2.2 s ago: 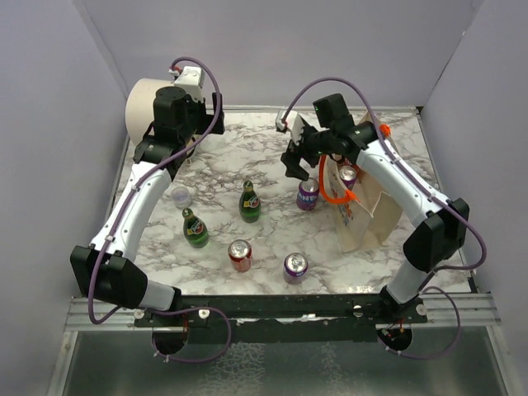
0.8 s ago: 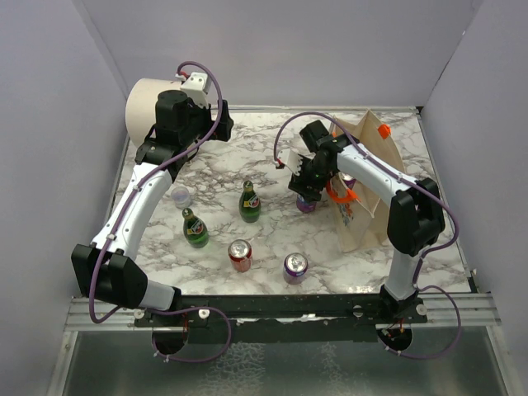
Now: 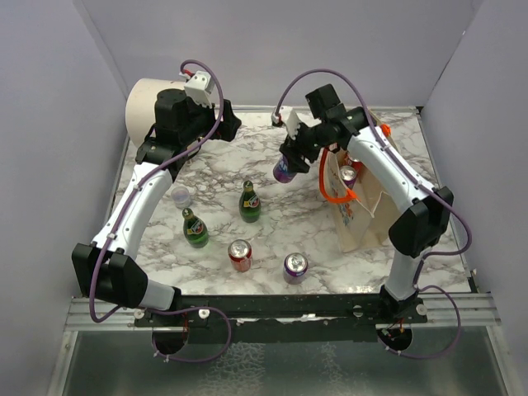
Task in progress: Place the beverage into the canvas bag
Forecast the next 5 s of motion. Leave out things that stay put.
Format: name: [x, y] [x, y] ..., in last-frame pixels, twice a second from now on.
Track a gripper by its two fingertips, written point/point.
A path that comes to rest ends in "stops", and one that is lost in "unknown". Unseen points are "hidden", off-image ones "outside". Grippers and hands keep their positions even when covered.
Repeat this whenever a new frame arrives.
purple soda can: [285, 167] [306, 144] [343, 150] [366, 171] [369, 187] [370, 203] [368, 197] [365, 192] [363, 193] [362, 198] [361, 199]
robot's left gripper: [214, 114]/[240, 121] [227, 120]/[251, 127] [286, 133]/[307, 146] [323, 152]/[341, 162] [335, 172]/[344, 179] [336, 178]/[338, 181] [335, 182]/[336, 183] stops
robot's right gripper: [288, 170]/[295, 153] [308, 150]/[320, 130] [361, 147]/[381, 132] [366, 171]/[385, 160] [369, 186]/[387, 174] [370, 207]/[388, 194] [368, 197]/[385, 186] [362, 189]/[378, 178] [360, 193]/[375, 181] [357, 198]/[371, 186] [355, 196]/[369, 184]

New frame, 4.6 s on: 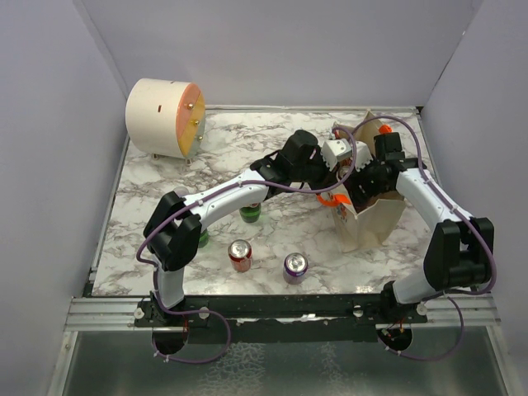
robot's left gripper: [338, 183]/[338, 184] [338, 183]/[339, 184] [338, 183]/[339, 184] [338, 183]/[339, 185] [338, 183]/[339, 185] [338, 183]/[339, 185] [338, 183]/[339, 185] [339, 183]/[340, 184] [340, 183]/[340, 184] [340, 181]/[342, 183] [340, 163]/[350, 176]
robot's right gripper: [355, 198]/[369, 186] [355, 196]/[369, 184] [356, 197]/[369, 184] [356, 197]/[369, 184] [359, 199]/[372, 186] [359, 203]/[372, 190] [357, 200]/[370, 187] [355, 201]/[372, 184] [354, 187]/[374, 169] [360, 166]/[384, 148] [364, 158]/[391, 139]

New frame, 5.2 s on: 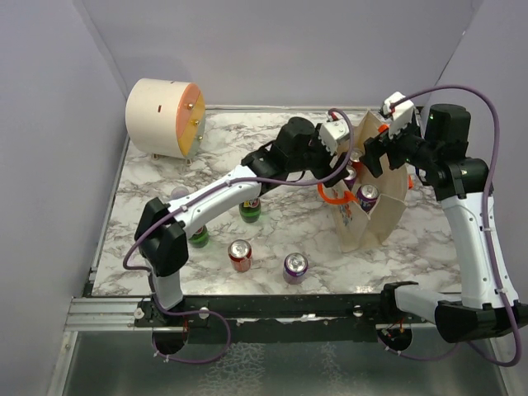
purple soda can: [295, 268] [295, 268] [295, 268] [295, 268] [295, 268] [293, 267] [285, 247] [285, 200] [333, 164] [367, 156] [370, 160]
robot's left gripper: [335, 154]/[349, 174] [293, 133]/[310, 157] [232, 113]/[257, 129] [230, 112]/[256, 129] [228, 115]/[253, 132] [226, 117]/[252, 133] [229, 118]/[254, 134] [235, 115]/[260, 130] [256, 115]/[279, 132] [320, 139]/[329, 167] [357, 184]/[352, 211]
robot's right gripper: [361, 157]/[386, 137] [347, 161]/[368, 138] [313, 224]/[315, 192] [313, 269]/[304, 238] [306, 278]/[296, 248] [299, 276]/[291, 252] [286, 257]/[281, 235] [289, 209]/[294, 185] [343, 161]/[362, 146] [364, 158]/[385, 147] [366, 165]/[386, 156]

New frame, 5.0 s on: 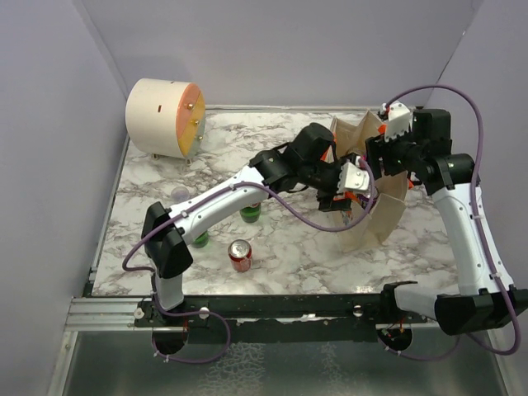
purple soda can: [370, 159] [369, 169] [371, 188] [369, 196] [371, 193] [369, 175] [367, 171] [365, 179] [364, 188] hidden hidden
robot's left gripper: [356, 182]/[351, 209] [368, 210]/[359, 227] [360, 222]/[355, 230] [357, 227]/[352, 234] [357, 228]/[352, 234] [357, 227]/[352, 234] [358, 227]/[353, 234] [361, 228]/[357, 232] [362, 230]/[360, 231] [361, 228]/[360, 229] [362, 226]/[361, 227]
robot's right gripper: [366, 165]/[386, 156] [367, 179]/[385, 169] [372, 198]/[389, 185] [371, 216]/[387, 204] [370, 194]/[387, 183] [367, 177]/[386, 166] [363, 177]/[381, 167] [362, 181]/[379, 170] [361, 201]/[377, 190] [358, 215]/[372, 205] [355, 215]/[369, 205]

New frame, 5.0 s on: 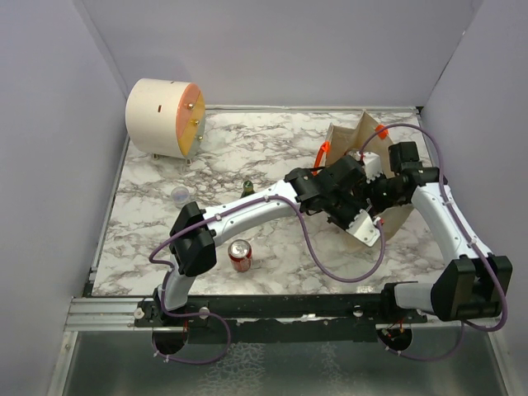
robot's right gripper: [355, 215]/[369, 205] [353, 216]/[366, 206] [353, 220]/[365, 209] [351, 220]/[362, 207] [349, 219]/[360, 206] [350, 220]/[360, 206] [348, 220]/[361, 204] [347, 211]/[361, 196] [347, 196]/[362, 181] [353, 185]/[368, 170] [372, 183]/[381, 172]

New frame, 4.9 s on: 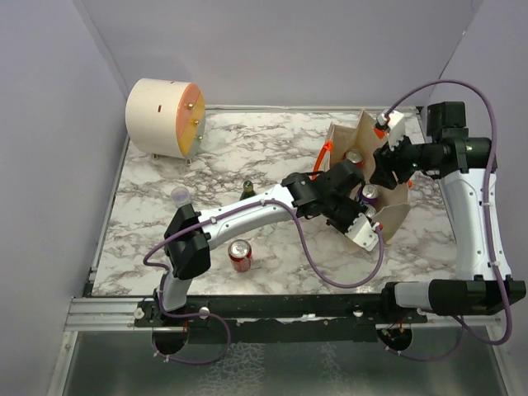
green glass bottle: [249, 204] [249, 204] [249, 204] [249, 204] [249, 204] [249, 204] [249, 204] [249, 204] [249, 204] [251, 201] [261, 187]
robot's left gripper: [361, 227]/[360, 228] [362, 229]/[361, 230] [363, 230]/[361, 233] [360, 236]/[356, 241] [359, 234]/[354, 240] [362, 214]/[351, 235] [296, 137]/[300, 167] [192, 127]/[216, 140] [168, 124]/[195, 132] [168, 123]/[195, 130] [178, 124]/[201, 132]
robot's right gripper: [370, 180]/[380, 169] [376, 210]/[383, 199] [380, 224]/[383, 218] [378, 232]/[380, 229] [376, 220]/[380, 214] [368, 193]/[377, 182] [325, 167]/[334, 152] [267, 188]/[272, 168] [245, 201]/[248, 179] [242, 191]/[242, 184] [245, 179]/[247, 172]

